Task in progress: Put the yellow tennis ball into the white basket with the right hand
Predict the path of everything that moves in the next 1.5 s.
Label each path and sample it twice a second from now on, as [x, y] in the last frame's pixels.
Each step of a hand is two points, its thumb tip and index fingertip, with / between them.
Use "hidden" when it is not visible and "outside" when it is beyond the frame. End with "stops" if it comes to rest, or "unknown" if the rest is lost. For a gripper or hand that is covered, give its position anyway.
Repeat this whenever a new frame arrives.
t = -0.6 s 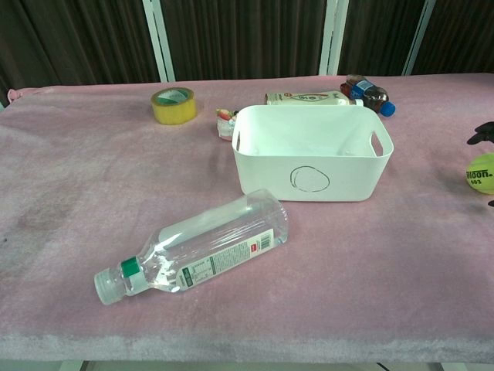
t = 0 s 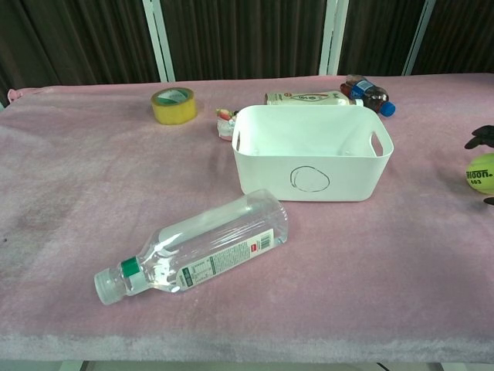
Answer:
yellow tennis ball: [488, 173] [492, 162] [469, 109] [385, 131]
right robot hand: [484, 201]/[465, 148] [483, 181]/[475, 151] [452, 129]/[447, 93] [404, 128]/[398, 61]

